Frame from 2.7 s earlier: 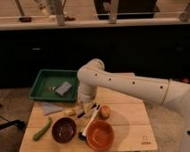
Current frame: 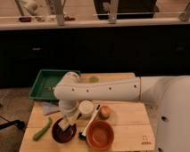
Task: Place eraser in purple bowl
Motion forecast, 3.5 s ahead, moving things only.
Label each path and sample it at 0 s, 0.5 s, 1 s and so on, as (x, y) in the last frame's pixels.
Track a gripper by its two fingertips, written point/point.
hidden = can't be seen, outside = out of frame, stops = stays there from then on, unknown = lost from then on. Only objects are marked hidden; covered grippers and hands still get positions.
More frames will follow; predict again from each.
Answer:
beige and black eraser: (65, 124) (65, 124) (64, 125) (61, 127) (59, 130) (59, 132) (59, 133) (59, 134)
robot's right gripper: (68, 122)/(67, 121) (68, 123)/(66, 121) (68, 123)/(67, 122) (63, 125)/(62, 124) (61, 128)/(59, 127) (62, 130)/(60, 130) (67, 134)/(56, 132) (73, 135)/(49, 130)

